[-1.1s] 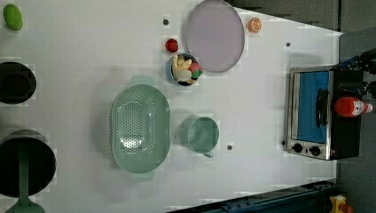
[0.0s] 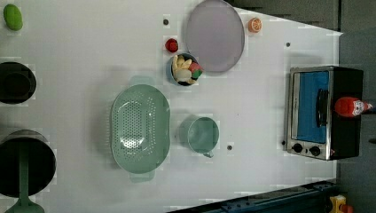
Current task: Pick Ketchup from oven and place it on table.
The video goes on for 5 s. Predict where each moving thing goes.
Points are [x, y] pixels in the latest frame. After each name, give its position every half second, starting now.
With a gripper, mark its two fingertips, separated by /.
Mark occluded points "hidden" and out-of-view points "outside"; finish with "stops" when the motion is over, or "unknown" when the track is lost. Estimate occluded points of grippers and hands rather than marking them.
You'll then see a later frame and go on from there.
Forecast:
red ketchup bottle: [352, 107] [352, 107] [353, 107] [354, 108] [365, 98] [348, 92] [314, 90] [281, 93] [255, 104] [244, 99] [241, 99]
black robot gripper: outside outside outside [355, 97]/[357, 120] outside outside outside [272, 93]/[288, 109] [249, 103]/[264, 119] [251, 95]/[266, 115] [300, 76]/[314, 101]

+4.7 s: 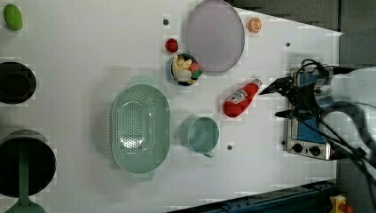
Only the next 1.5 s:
black robot gripper: [258, 94]/[274, 115] [330, 63]/[343, 92] [351, 73]/[370, 101] [338, 75]/[350, 102]

